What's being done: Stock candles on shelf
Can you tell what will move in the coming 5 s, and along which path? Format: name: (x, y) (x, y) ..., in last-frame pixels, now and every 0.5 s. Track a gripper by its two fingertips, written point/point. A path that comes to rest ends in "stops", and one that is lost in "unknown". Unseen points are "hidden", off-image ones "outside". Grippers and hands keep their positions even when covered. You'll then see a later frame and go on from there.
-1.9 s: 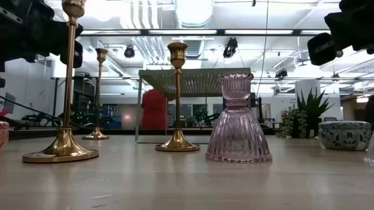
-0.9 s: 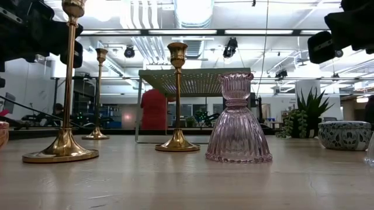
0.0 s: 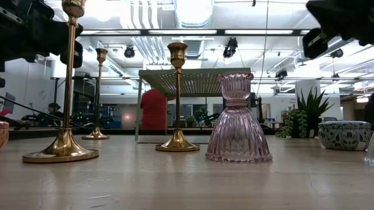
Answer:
pink glass candle holder: (238, 119) (238, 119) (238, 119) (238, 119) (238, 119) (238, 119) (238, 119) (237, 119) (230, 114) (225, 87) (234, 30)
robot's right gripper: (305, 6)/(305, 6) (276, 27)/(275, 28) (256, 14)/(245, 29) (269, 5)/(245, 40) (252, 74)/(236, 88) (244, 94)/(229, 104) (234, 87)/(223, 96) (231, 87)/(222, 94) (228, 86)/(221, 92) (218, 59)/(212, 69) outside/(231, 7)

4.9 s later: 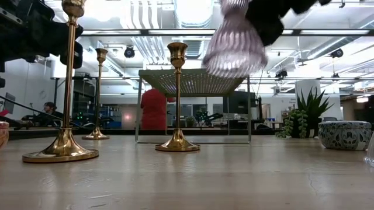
pink glass candle holder: (235, 29) (232, 31) (229, 33) (228, 42) (223, 58) (217, 72) (217, 74) (216, 76) stops
robot's right gripper: outside/(224, 17) outside/(233, 2) (220, 15)/(223, 22) (220, 29)/(225, 33) (214, 47)/(219, 50) (210, 62)/(216, 64) (211, 69)/(216, 71) (210, 70)/(217, 72) (213, 68)/(222, 71) (223, 34)/(224, 46) outside/(276, 21)

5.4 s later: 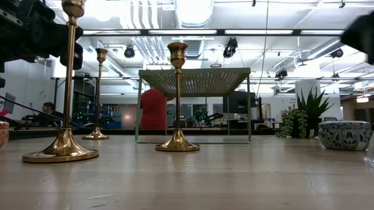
clear glass candle holder: (371, 151) (368, 139) (364, 128) (361, 117) (355, 102) (348, 88) (310, 67) (271, 46) (238, 36) (223, 53) (211, 64)
robot's right gripper: outside outside outside/(340, 102) (350, 121)/(322, 117) (339, 110)/(321, 109) (321, 73)/(307, 79) outside outside/(251, 6) (226, 28)/(229, 32) (205, 45)/(209, 47) (193, 57)/(196, 58)

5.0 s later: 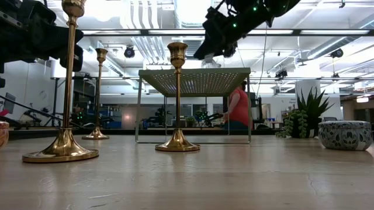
clear glass candle holder: (211, 64) (216, 71) stops
robot's right gripper: (193, 57)/(196, 58) (201, 68)/(204, 69) (201, 68)/(205, 69) (198, 58)/(203, 59) (202, 25)/(206, 31) outside/(212, 4) outside outside outside/(51, 15) outside/(5, 63) outside

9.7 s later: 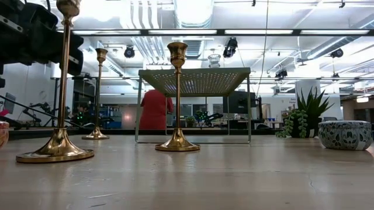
amber glass candle holder: hidden hidden hidden hidden hidden hidden hidden (229, 30) (222, 49) (218, 60) (218, 62)
robot's right gripper: outside outside outside outside outside outside outside (223, 22)/(225, 26) (214, 43)/(217, 46) (210, 57)/(214, 60) (209, 58)/(214, 62)

